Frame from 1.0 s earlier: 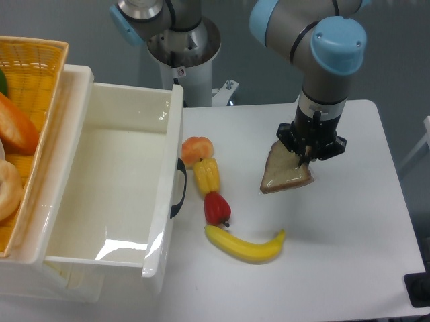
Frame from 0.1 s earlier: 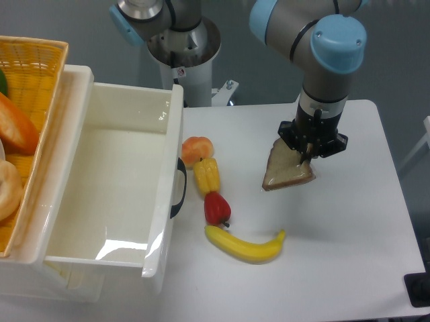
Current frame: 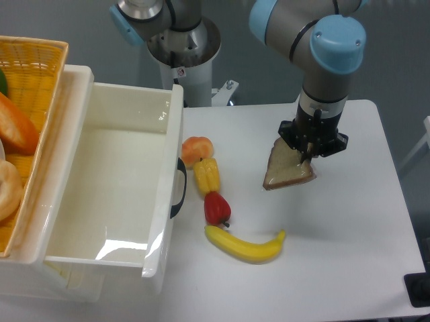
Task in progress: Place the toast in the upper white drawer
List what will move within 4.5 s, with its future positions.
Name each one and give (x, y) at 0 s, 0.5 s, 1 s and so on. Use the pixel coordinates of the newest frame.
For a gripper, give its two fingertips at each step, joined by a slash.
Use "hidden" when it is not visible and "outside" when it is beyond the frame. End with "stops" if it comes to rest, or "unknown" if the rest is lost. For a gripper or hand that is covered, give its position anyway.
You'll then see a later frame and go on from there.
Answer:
plastic-wrapped toast slice: (288, 166) (296, 151) (294, 120) (254, 113) (219, 115) (185, 121) (164, 129) (150, 149) (150, 164) (111, 197)
gripper: (311, 165)/(311, 165) (318, 148)/(318, 148) (314, 110)/(314, 110) (268, 100)/(268, 100) (232, 109)/(232, 109) (203, 112)/(203, 112) (185, 120)/(185, 120) (173, 138)/(173, 138) (170, 150)/(155, 148) (175, 154)/(143, 149)

